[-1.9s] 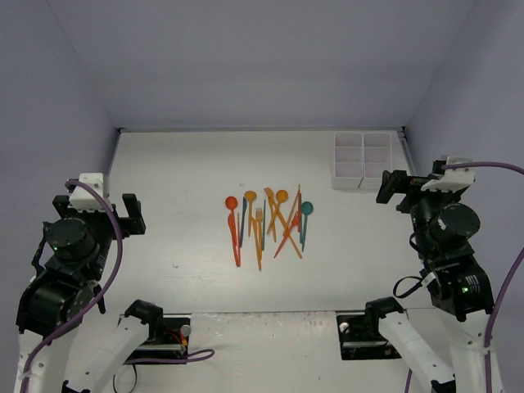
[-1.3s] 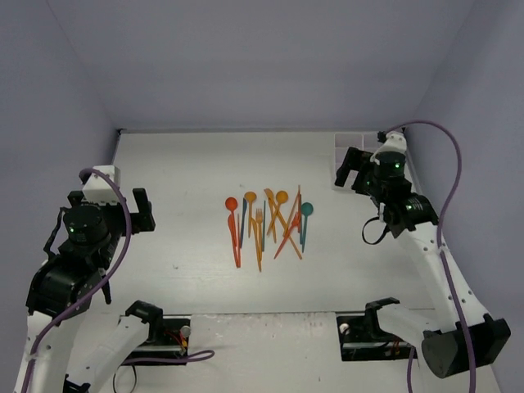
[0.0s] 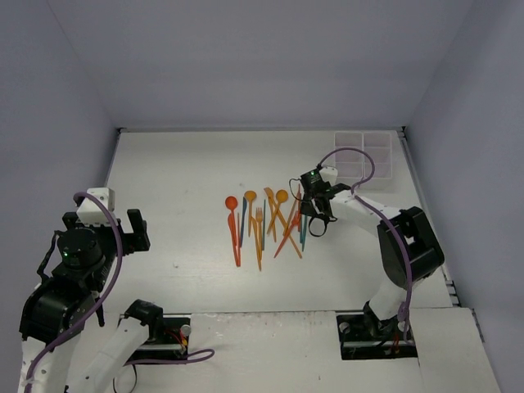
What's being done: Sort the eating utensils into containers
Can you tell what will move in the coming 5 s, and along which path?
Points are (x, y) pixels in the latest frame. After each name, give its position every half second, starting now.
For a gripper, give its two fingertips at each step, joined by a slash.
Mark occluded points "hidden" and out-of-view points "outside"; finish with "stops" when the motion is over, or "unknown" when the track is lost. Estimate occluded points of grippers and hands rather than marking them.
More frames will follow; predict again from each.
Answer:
teal spoon: (305, 223) (305, 223) (308, 218) hidden hidden hidden hidden hidden hidden (392, 160) (392, 160)
robot's left gripper: (110, 221)/(145, 219) (112, 224)/(148, 222) (112, 224)/(147, 223) (112, 224)/(147, 223) (113, 226)/(148, 224) (113, 227)/(147, 225) (117, 224)/(151, 222) (121, 224)/(155, 223) (123, 223)/(157, 223) (122, 226)/(155, 225) (134, 221)/(165, 219)
robot's right gripper: (309, 213)/(316, 215) (307, 219)/(311, 220) (310, 215)/(310, 215) (381, 156)/(381, 157) (420, 159)/(420, 159) (418, 152)/(418, 153) (411, 137)/(411, 137) (397, 139)/(397, 139) (382, 144)/(384, 145) (382, 141)/(389, 148) (346, 143)/(360, 149)

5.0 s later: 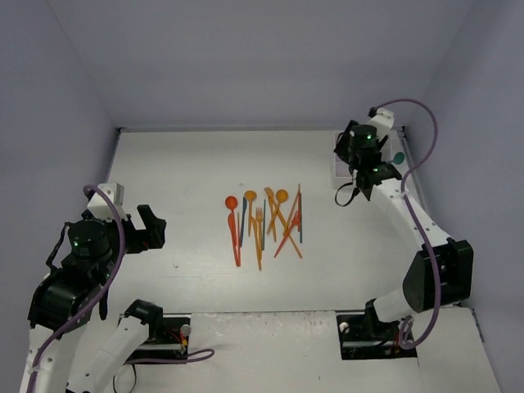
yellow-orange spoon: (277, 209) (277, 209) (277, 209) (278, 209) (283, 192) hidden hidden (400, 131) (395, 135) (389, 149) (392, 158)
robot's left gripper: (134, 221)/(165, 219) (150, 224)/(180, 222) (146, 235)/(175, 233) (145, 239)/(175, 237) (145, 240)/(174, 237) (145, 238)/(175, 236) (143, 237)/(173, 236) (138, 234)/(169, 233) (135, 233)/(167, 231) (134, 234)/(166, 232) (131, 237)/(162, 235)
robot's right gripper: (346, 144)/(359, 150) (284, 200)/(296, 200) (274, 204)/(282, 205) (279, 205)/(279, 205) (281, 195)/(281, 195) (358, 141)/(358, 141) (398, 136)/(399, 136) (399, 134)/(399, 134) (396, 138)/(396, 138) (393, 145)/(394, 145) (385, 150)/(388, 154)

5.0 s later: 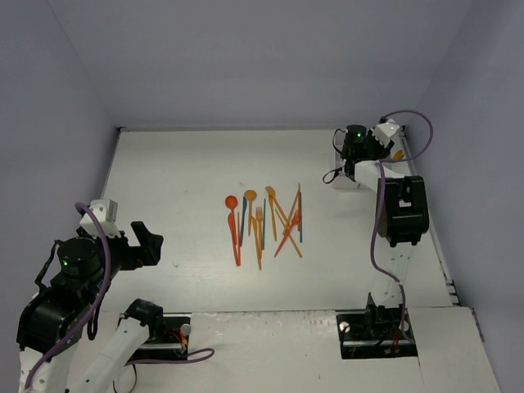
yellow-orange spoon: (250, 210) (250, 210) (250, 210) (250, 210) (250, 210) (250, 209) (257, 187) hidden (407, 128) (399, 133) (396, 136)
robot's left gripper: (131, 237)/(162, 235) (136, 232)/(168, 230) (146, 231)/(176, 228) (150, 237)/(179, 234) (151, 239)/(179, 235) (151, 243)/(179, 240) (150, 244)/(179, 241) (149, 240)/(178, 237) stops
robot's right gripper: (384, 149)/(388, 153) (341, 134)/(350, 137) (271, 193)/(277, 193) (250, 203)/(256, 203) (249, 205)/(254, 205) (250, 203)/(252, 203) (254, 192)/(255, 192) (339, 114)/(340, 114) (401, 125)/(401, 125) (399, 135)/(399, 136) (398, 136)/(398, 136)

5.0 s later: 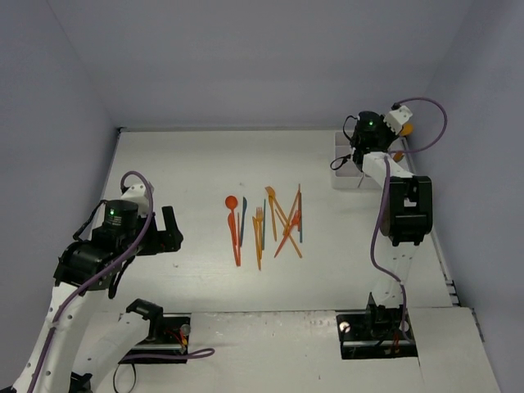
yellow-orange spoon: (396, 136) (391, 152) (393, 156) (393, 156) (393, 156) (393, 156) (393, 156) (393, 156) (393, 156) hidden hidden
red-orange spoon: (232, 217) (232, 217) (232, 217) (232, 217) (232, 217) (233, 217) (233, 218) (234, 218) (241, 203) (276, 186) (293, 203)
robot's left gripper: (152, 239)/(182, 236) (152, 240)/(181, 237) (152, 241)/(181, 239) (163, 220)/(194, 216) (213, 201)/(236, 201) (229, 206)/(238, 206) (230, 212)/(235, 212) (232, 210)/(235, 210) (240, 199)/(240, 199) (280, 174)/(280, 174) (301, 195)/(302, 196)
robot's right gripper: (397, 136)/(398, 136) (389, 147)/(391, 149) (382, 139)/(391, 146) (373, 144)/(391, 154) (356, 186)/(374, 192) (357, 199)/(376, 205) (357, 208)/(376, 213) (357, 209)/(377, 214) (357, 205)/(376, 210) (337, 181)/(355, 182) (320, 177)/(336, 177)

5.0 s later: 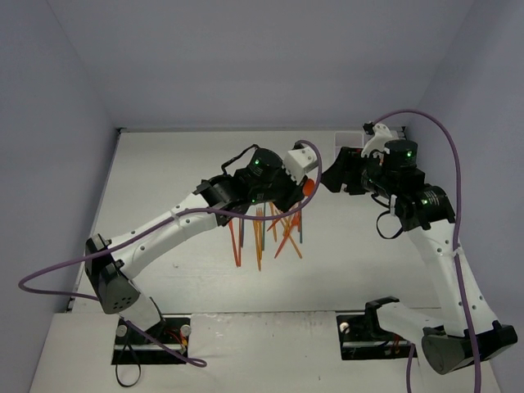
red-orange spoon: (293, 203) (294, 203) (295, 204) (295, 202) (304, 196) (361, 168) (408, 138) (402, 141) (387, 148) stops
robot's left gripper: (302, 196)/(302, 196) (304, 194)/(304, 195) (307, 195)/(307, 195) (307, 195)/(307, 195) (293, 182)/(310, 202) (203, 180)/(228, 187) (155, 221)/(184, 224) (156, 228)/(185, 230) stops
robot's right gripper: (320, 177)/(336, 177) (313, 180)/(327, 179) (311, 185)/(319, 185) (312, 185)/(313, 185) (319, 181)/(320, 181) (378, 157)/(378, 157) (426, 135)/(427, 135) (419, 134)/(419, 135) (393, 142)/(393, 142) (383, 141)/(397, 144) (354, 140)/(373, 145)

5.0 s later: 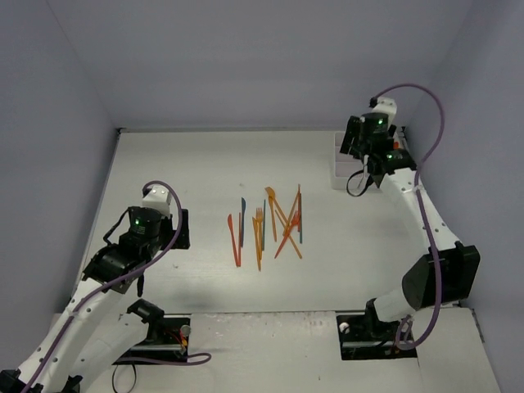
red-orange fork: (288, 233) (288, 233) (288, 233) (289, 235) (294, 224) (341, 162) hidden hidden hidden (360, 152) (360, 152)
robot's right gripper: (348, 145)/(367, 149) (290, 213)/(296, 215) (292, 222)/(296, 223) (294, 226)/(295, 227) (290, 211)/(291, 211) (331, 146)/(332, 146) (371, 127)/(372, 127) (373, 135)/(373, 135) (369, 140)/(369, 141) (359, 147)/(360, 148) (334, 148)/(342, 154)

